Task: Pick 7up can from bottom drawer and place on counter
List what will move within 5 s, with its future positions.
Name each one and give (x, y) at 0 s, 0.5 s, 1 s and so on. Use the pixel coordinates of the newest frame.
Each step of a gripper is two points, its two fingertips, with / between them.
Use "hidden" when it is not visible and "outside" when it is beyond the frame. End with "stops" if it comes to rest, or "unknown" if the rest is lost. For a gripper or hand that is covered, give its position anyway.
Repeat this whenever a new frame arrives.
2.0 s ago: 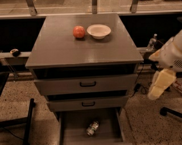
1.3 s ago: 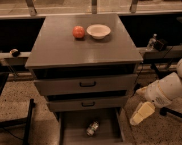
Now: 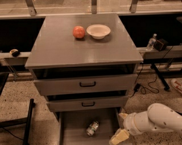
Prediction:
robot gripper: (111, 143)/(119, 114) (108, 140)/(119, 112) (103, 136)/(114, 108) (101, 130)/(112, 103) (101, 133)/(110, 106) (97, 139)/(107, 113) (93, 143)/(104, 119) (91, 142)/(102, 118) (88, 142)/(98, 119) (83, 142)/(93, 120) (82, 141)/(92, 120)

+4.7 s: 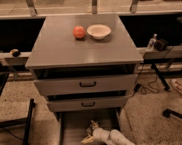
silver 7up can: (93, 128) (93, 128) (93, 128) (93, 128) (93, 128) (93, 128) (93, 128) (93, 127) (93, 127) (93, 126) (97, 124)
robot gripper: (82, 142)/(92, 121) (82, 141)/(92, 120) (82, 139)/(93, 119) (83, 138)/(94, 118) (83, 138)/(94, 118) (83, 137)/(95, 118) (85, 136)/(96, 118) (86, 136)/(97, 118) (87, 135)/(97, 118) (89, 134)/(97, 118) (94, 133)/(101, 116)

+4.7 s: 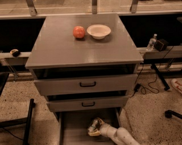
silver 7up can: (94, 126) (99, 123) (105, 121) (109, 119) (110, 117) (114, 114) (117, 111) (119, 102) (122, 94) (124, 87) (123, 79)
robot gripper: (89, 134)/(97, 118) (96, 133)/(103, 115) (103, 131)/(108, 112) (108, 130)/(112, 110) (110, 129)/(111, 107) (115, 127)/(114, 103) (118, 123)/(115, 100) (122, 115)/(118, 90) (126, 108)/(118, 83) (129, 101)/(118, 75) (128, 94)/(117, 67)

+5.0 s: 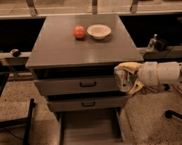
silver 7up can: (123, 79) (119, 66) (118, 58) (117, 54) (114, 48) (107, 45) (101, 51) (96, 56) (94, 57) (93, 46) (94, 41)
robot gripper: (128, 94)/(117, 67) (124, 80)/(114, 52) (122, 73)/(113, 44) (120, 69)/(113, 39) (118, 63)/(112, 33) (109, 58)/(106, 29) (101, 64)/(102, 37) (95, 67)/(99, 43) (92, 67)/(98, 44) (92, 56)/(98, 33) (91, 51)/(98, 28)

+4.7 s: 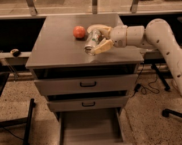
silver 7up can: (93, 42) (94, 41) (93, 43) (91, 47) (89, 51) (90, 49) (91, 48) (91, 48) (91, 46) (88, 43) (87, 43)
robot gripper: (92, 52)/(98, 29) (91, 50)/(99, 27) (90, 52)/(98, 30) (88, 55)/(96, 35) (86, 58)/(94, 40) (88, 56)/(96, 38) (88, 55)/(96, 37) (87, 54)/(97, 36) (86, 53)/(98, 35) (88, 55)/(101, 32) (89, 52)/(101, 27)

